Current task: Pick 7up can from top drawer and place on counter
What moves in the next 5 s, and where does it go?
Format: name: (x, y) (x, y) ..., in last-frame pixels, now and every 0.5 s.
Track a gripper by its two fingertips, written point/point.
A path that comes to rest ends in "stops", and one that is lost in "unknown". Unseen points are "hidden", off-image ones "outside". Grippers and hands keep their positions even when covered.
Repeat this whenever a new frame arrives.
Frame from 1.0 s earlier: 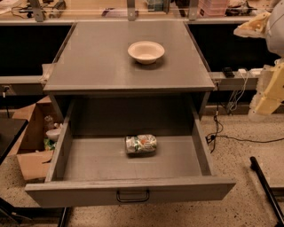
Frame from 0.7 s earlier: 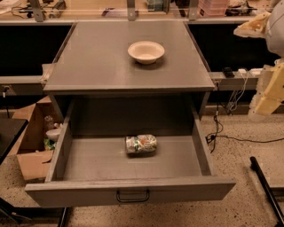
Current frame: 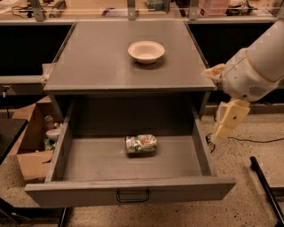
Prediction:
7up can: (141, 144) (141, 144) (141, 144) (141, 144) (141, 144) (141, 144) (141, 144) (141, 142) (145, 134) (166, 109) (173, 101)
robot gripper with yellow fingers: (202, 74)/(214, 141) (185, 91)/(197, 151) (176, 98)/(188, 156) (169, 104)/(180, 157) (163, 112)/(170, 158) (154, 117)/(159, 161) (144, 126)/(147, 160) (141, 133)/(143, 152) (145, 125)/(147, 144) (168, 99)/(168, 120) (175, 90)/(175, 113)

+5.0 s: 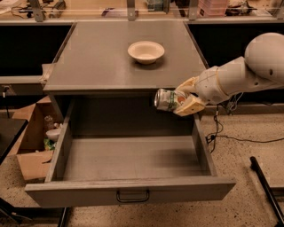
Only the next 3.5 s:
7up can: (173, 101) (179, 77) (180, 53) (177, 55) (174, 58) (174, 61) stops
robot gripper with yellow fingers: (175, 90)/(175, 113) (180, 67)/(178, 88) (182, 44)/(178, 63) (179, 49)/(175, 65) (177, 53)/(172, 67) stops

